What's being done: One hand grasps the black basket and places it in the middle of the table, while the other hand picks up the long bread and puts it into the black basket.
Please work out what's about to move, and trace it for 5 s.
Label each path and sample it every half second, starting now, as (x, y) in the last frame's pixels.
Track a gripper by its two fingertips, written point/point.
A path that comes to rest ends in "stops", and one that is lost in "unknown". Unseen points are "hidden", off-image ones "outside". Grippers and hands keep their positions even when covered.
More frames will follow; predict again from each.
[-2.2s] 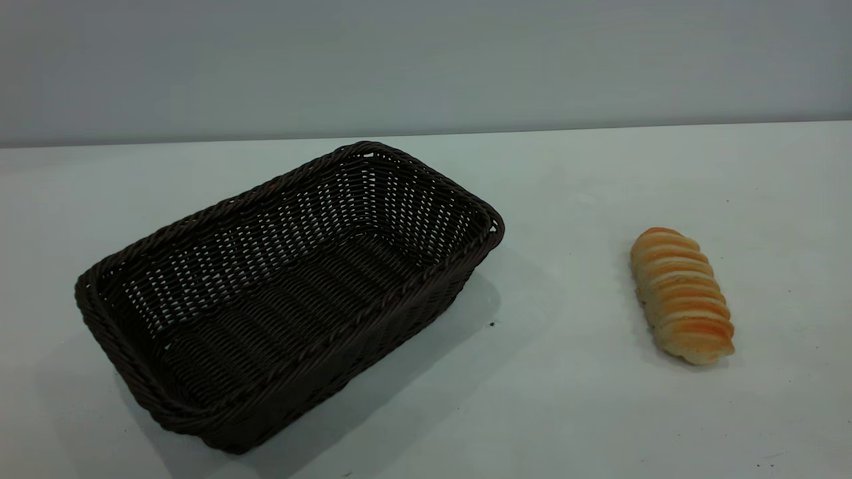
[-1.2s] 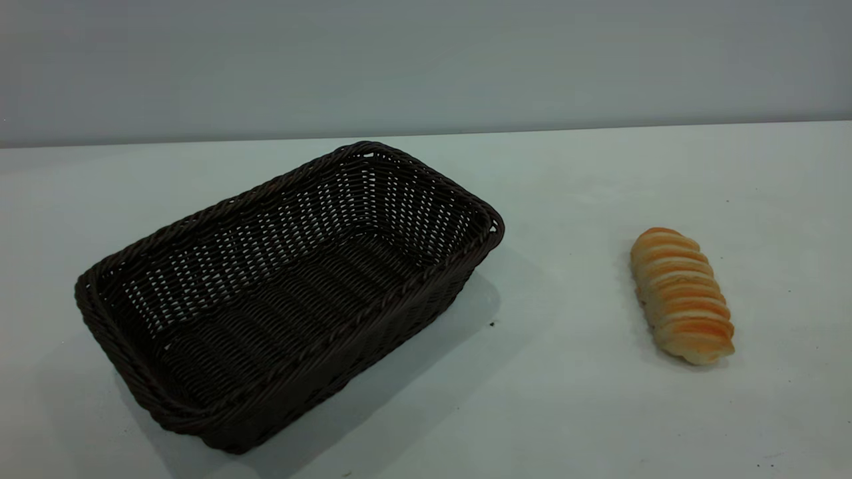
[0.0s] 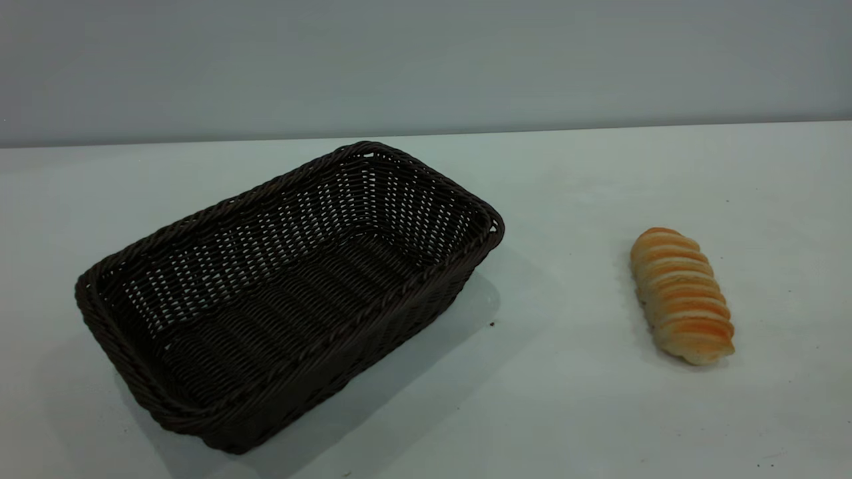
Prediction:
black wicker basket: (290, 294) (290, 294) (290, 294) (290, 294) (290, 294) (302, 293) (324, 296) (333, 286) (361, 292) (388, 319) (394, 333)
robot's left gripper: outside outside outside/(64, 288) (58, 357)/(128, 310) (103, 363)/(167, 320) (151, 389)/(210, 351) (177, 372)/(191, 363) (177, 312)/(192, 308) (211, 258)/(226, 258) (232, 314)/(246, 315) (235, 331)/(250, 330)

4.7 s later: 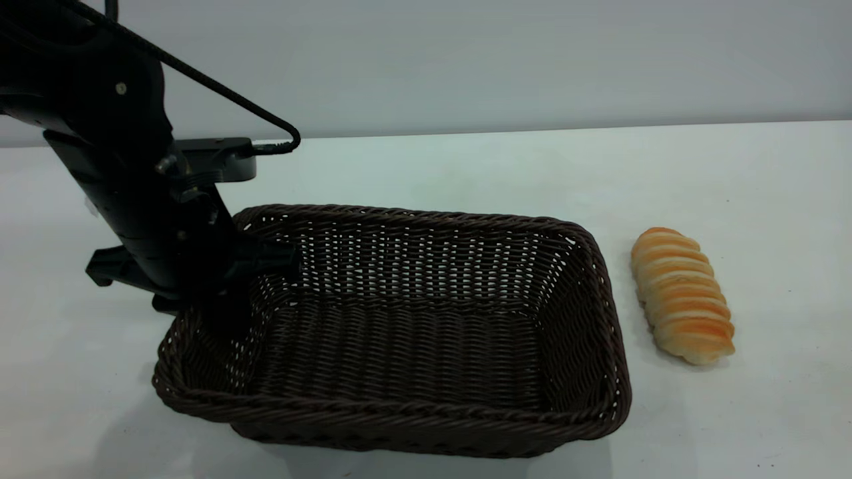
black wicker basket: (394, 331) (393, 334) (372, 335) (363, 335) stops
long ridged bread: (682, 295) (682, 295) (682, 295) (682, 295) (682, 295) (682, 295) (682, 295) (682, 295) (682, 295) (683, 297) (700, 269)
robot's left gripper: (234, 330)/(249, 329) (229, 339)/(244, 339) (154, 359)/(227, 354) (140, 273)/(213, 266) outside outside stops
robot's right gripper: outside outside outside outside outside (820, 91)/outside (718, 223)/(762, 226) (710, 258)/(751, 246) (698, 289)/(733, 272) (681, 338)/(711, 322) (712, 291)/(715, 289)

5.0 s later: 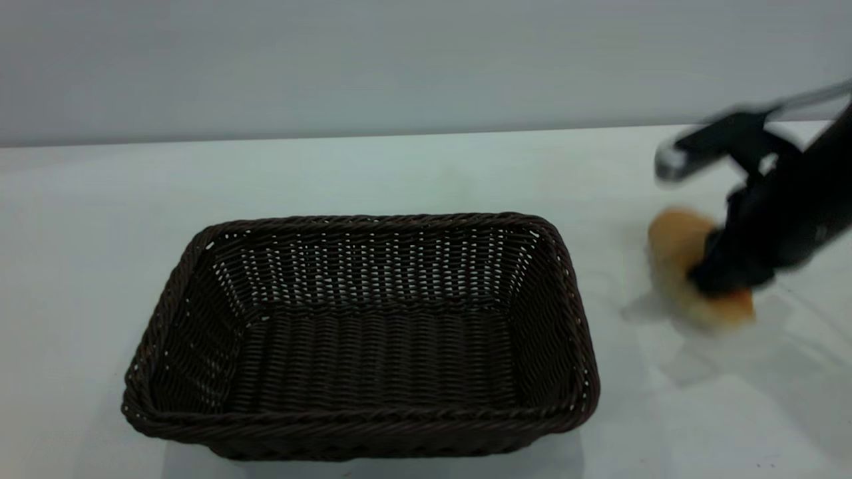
long ridged bread: (700, 269) (571, 88) (385, 237) (425, 282) (464, 327) (475, 339) stops
robot's right gripper: (712, 291)/(715, 289) (601, 98)/(604, 96) (407, 255)/(409, 252) (408, 322)/(429, 294) (406, 83)/(441, 47) (687, 17)/outside outside outside stops

